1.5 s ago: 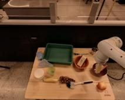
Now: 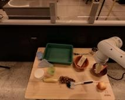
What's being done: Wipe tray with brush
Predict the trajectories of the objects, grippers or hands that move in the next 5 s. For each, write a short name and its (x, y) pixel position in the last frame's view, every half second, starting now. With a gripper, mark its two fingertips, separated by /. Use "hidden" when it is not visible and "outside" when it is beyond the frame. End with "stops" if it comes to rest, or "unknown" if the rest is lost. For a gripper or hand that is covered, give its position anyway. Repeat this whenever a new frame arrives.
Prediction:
robot's right gripper: (98, 72)/(94, 58) (98, 72)/(94, 58) (95, 75)/(91, 61) (89, 84)/(84, 69) (88, 87)/(84, 72) (87, 87)/(82, 72) (83, 85)/(79, 71) (82, 86)/(78, 72) (82, 88)/(79, 74) (82, 89)/(79, 77) (81, 84)/(80, 80)

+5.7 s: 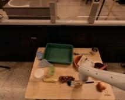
white dish brush with black grip: (79, 83) (79, 82) (80, 75) (81, 68) (81, 61) (81, 59) (81, 58) (78, 55) (74, 54) (71, 54) (69, 54)
robot's right gripper: (81, 82)/(81, 82) (81, 82)/(81, 81) (83, 76)/(83, 75) (83, 67)/(83, 67) (82, 60)/(82, 59) (82, 60)/(82, 59) (81, 58)/(81, 57) (78, 55)/(78, 54) (74, 53)/(74, 53) (71, 54)/(71, 54) (71, 55)/(71, 54)

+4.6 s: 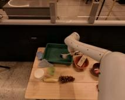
white dish brush with black grip: (70, 54) (69, 54) (69, 53) (69, 51) (65, 53) (71, 53) (68, 52) (65, 51) (70, 53) (72, 53) (69, 51)
robot's right gripper: (71, 54)/(71, 54) (71, 55)/(70, 54) (72, 54)/(72, 53) (70, 52)/(70, 51) (67, 53)/(67, 53) (73, 53)/(73, 52) (71, 50)/(71, 49) (67, 52)/(67, 51) (71, 55)/(70, 54) (75, 52)/(75, 51) (70, 51)/(69, 50)

